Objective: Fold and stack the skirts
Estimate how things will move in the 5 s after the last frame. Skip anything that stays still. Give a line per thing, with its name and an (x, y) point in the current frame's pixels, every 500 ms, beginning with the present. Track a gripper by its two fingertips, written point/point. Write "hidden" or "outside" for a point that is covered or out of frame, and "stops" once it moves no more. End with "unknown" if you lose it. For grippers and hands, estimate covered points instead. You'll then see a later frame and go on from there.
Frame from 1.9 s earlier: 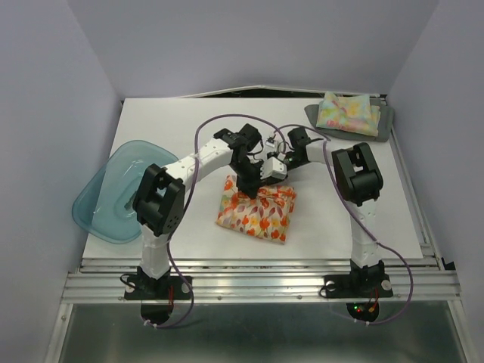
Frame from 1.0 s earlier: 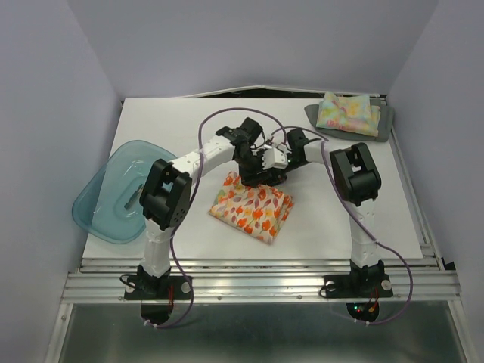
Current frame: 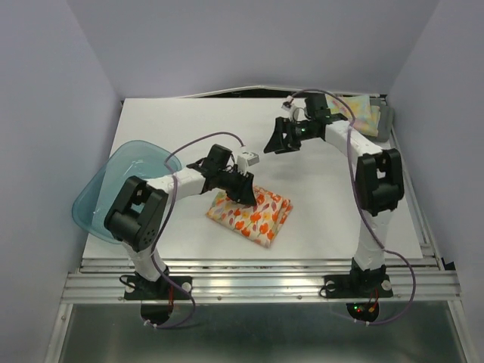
orange floral skirt: (250, 209) (254, 200) (255, 194) (255, 190) (255, 185) (256, 183) (256, 183) (256, 183) (255, 183) (255, 181) (251, 177)
robot's left gripper: (253, 201)/(257, 203) (257, 183)/(259, 182) (245, 162)/(248, 161) (242, 174)/(243, 174) (232, 167)/(236, 167) (225, 114)/(241, 129) (244, 144)/(252, 154) (258, 149)/(266, 168) (271, 200)/(271, 215) (272, 204)/(272, 204) (269, 189)/(271, 198)
robot's right gripper: (265, 151)/(276, 153) (291, 164)/(303, 170) (264, 163)/(267, 167) (262, 177)/(265, 181) (262, 158)/(268, 160) (271, 152)/(278, 152) (269, 175)/(276, 176) (282, 149)/(295, 156) (293, 176)/(305, 192) (292, 176)/(302, 191) (290, 174)/(299, 189)

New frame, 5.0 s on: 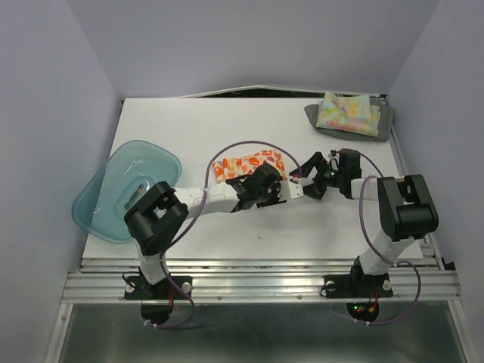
orange floral skirt: (251, 177) (250, 177) (250, 177) (251, 176) (251, 176) (252, 175) (261, 160) (292, 123) (311, 111) (330, 98) (339, 98)
robot's left gripper: (269, 189)/(271, 198) (276, 188)/(278, 197) (274, 192)/(274, 192) (278, 185)/(278, 185) (278, 186)/(278, 186) (277, 185)/(277, 185) (254, 156)/(266, 177) (235, 160)/(250, 178) (233, 166)/(248, 184) stops
robot's right gripper: (290, 174)/(299, 189) (290, 173)/(298, 189) (289, 173)/(297, 189) (278, 172)/(285, 186) (272, 163)/(278, 178) (273, 171)/(275, 173) (276, 153)/(277, 153) (309, 114)/(309, 114) (324, 95)/(324, 95) (342, 83)/(342, 83) (363, 87)/(363, 87)

